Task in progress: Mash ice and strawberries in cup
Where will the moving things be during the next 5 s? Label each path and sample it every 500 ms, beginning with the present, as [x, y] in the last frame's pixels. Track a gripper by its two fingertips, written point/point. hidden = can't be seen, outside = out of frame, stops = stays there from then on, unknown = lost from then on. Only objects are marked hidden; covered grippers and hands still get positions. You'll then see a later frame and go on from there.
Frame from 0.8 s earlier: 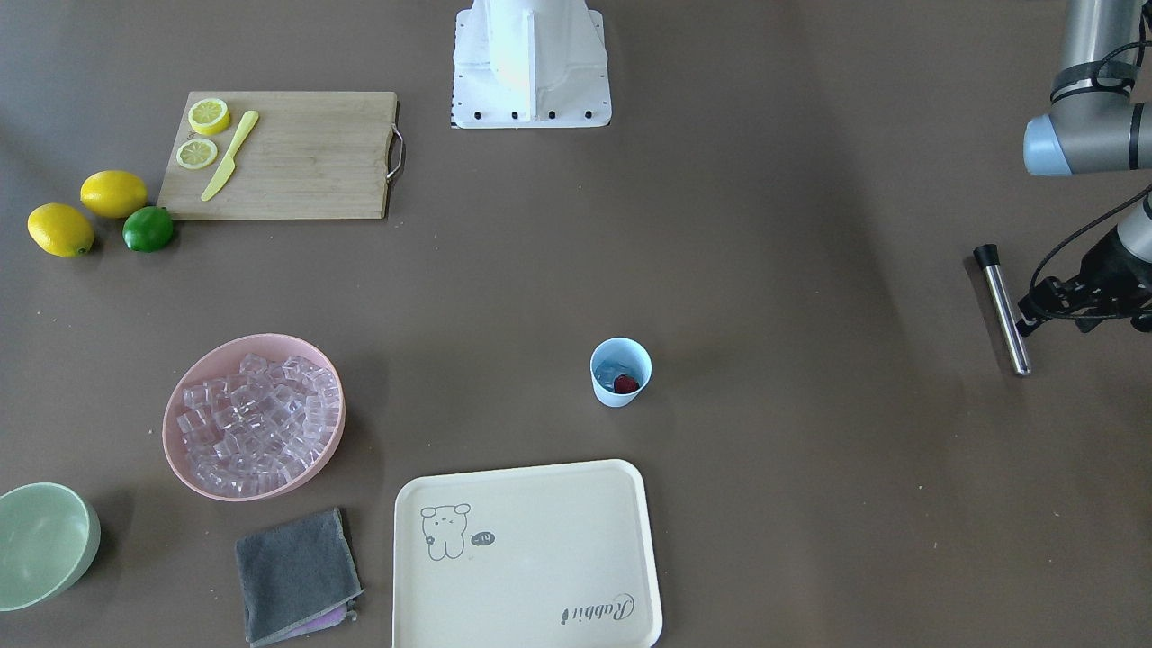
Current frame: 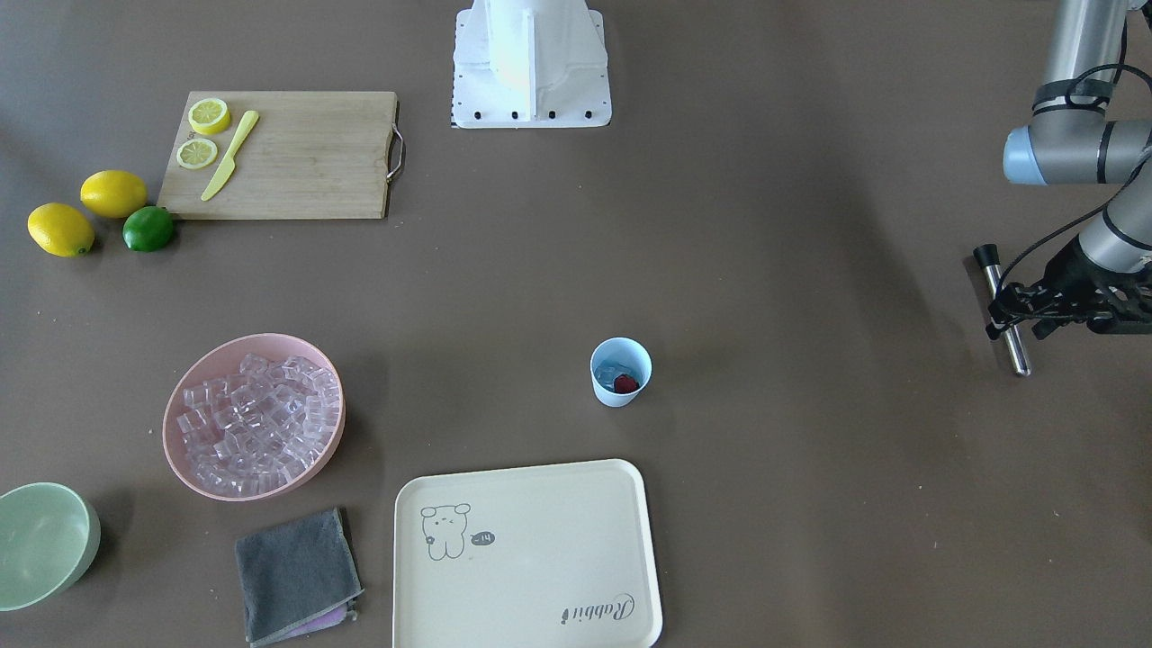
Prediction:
steel muddler with black tip: [1003, 310] [1006, 326] [1010, 343] [998, 361] [923, 384] [848, 406] [688, 374] [623, 364] [629, 371] stops
robot's left gripper: [1039, 335]/[990, 335] [1019, 338]/[996, 337] [1002, 341]/[985, 339] [1048, 399]/[1026, 395] [1098, 423]/[1069, 419] [890, 420]/[858, 417] [691, 396]/[661, 395] [623, 352]/[597, 351] [634, 361]/[609, 359] [653, 380]/[627, 379] [642, 388]/[617, 387]

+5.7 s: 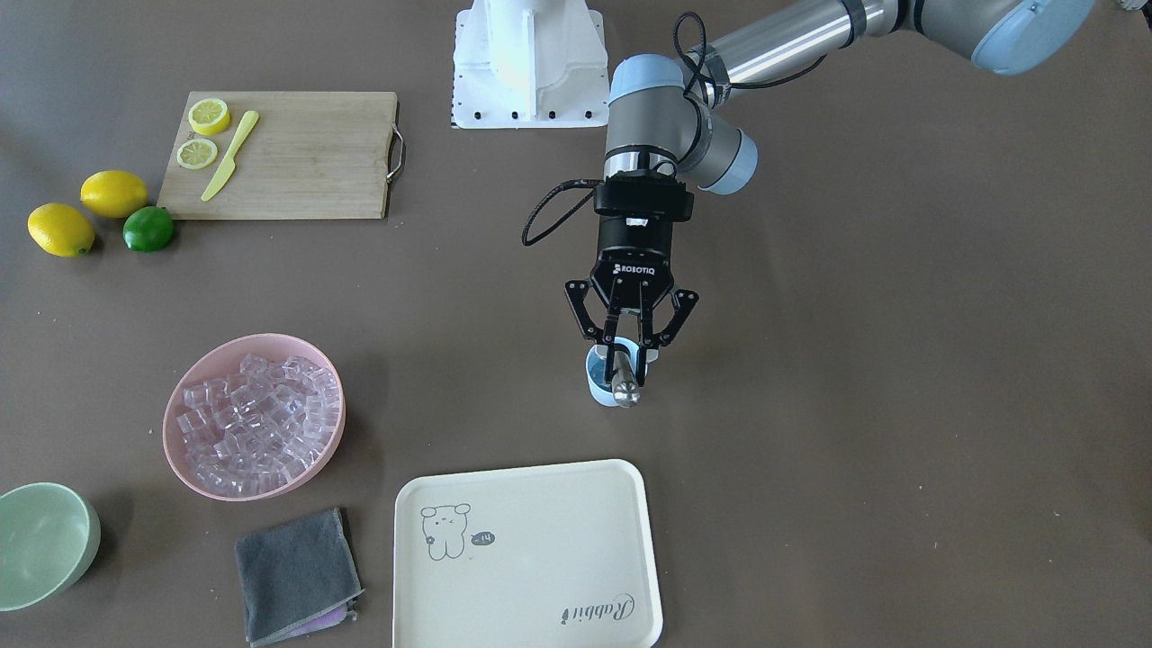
steel muddler with black tip: [623, 383] [693, 396] [763, 409] [825, 395] [879, 352] [933, 309] stops
robot's left gripper: [636, 386]/[610, 384] [632, 392]/[607, 390] [689, 409]/[660, 405] [886, 392]/[864, 389] [939, 337]/[921, 336] [961, 327]/[940, 326] [987, 344]/[928, 341] [1080, 359]/[1015, 356] outside/[1150, 297] outside outside

